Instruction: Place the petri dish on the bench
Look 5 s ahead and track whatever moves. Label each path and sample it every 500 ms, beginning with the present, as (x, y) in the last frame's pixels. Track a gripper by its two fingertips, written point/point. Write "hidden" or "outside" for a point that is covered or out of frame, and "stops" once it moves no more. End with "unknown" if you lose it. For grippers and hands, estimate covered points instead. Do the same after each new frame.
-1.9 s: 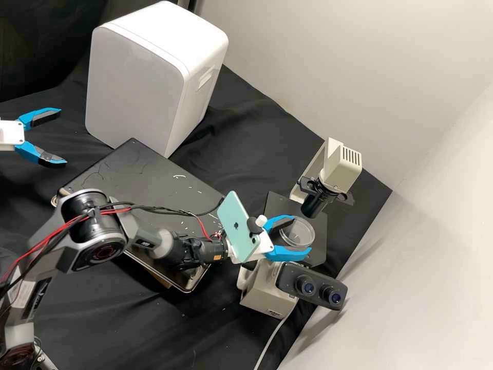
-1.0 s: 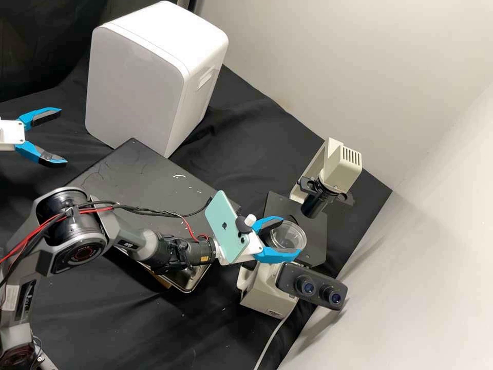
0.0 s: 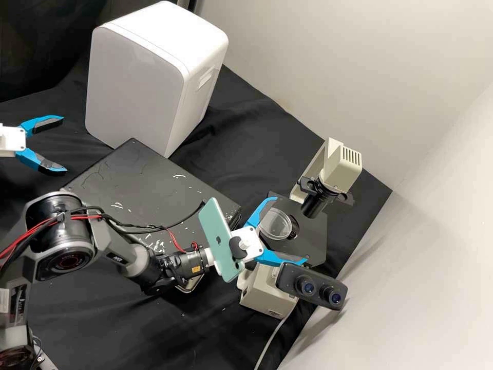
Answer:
right gripper: (277, 198)/(307, 260) (273, 196)/(302, 261) (241, 181)/(280, 234) (237, 181)/(276, 234) (240, 181)/(278, 233) (244, 182)/(282, 231) (247, 185)/(284, 234) (250, 192)/(285, 242) (251, 193)/(286, 244) (253, 195)/(288, 245) (265, 200)/(298, 250)

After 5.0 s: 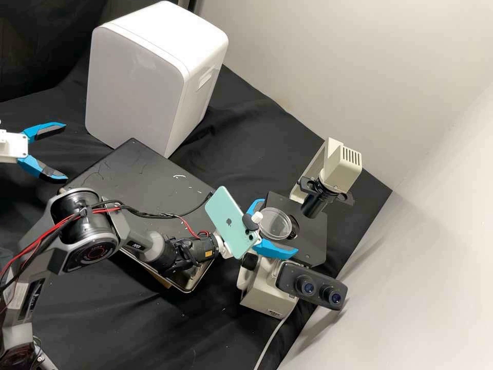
clear plastic petri dish: (274, 224) (276, 225) (279, 227) (280, 229) stops
right gripper: (265, 200)/(298, 250) (269, 202)/(298, 247) (273, 204)/(298, 244) (277, 206)/(298, 243) (279, 207)/(299, 244) (280, 207)/(299, 244) (280, 207)/(299, 244) (277, 205)/(299, 248) (275, 203)/(301, 250) (273, 201)/(303, 251) (272, 200)/(304, 251)

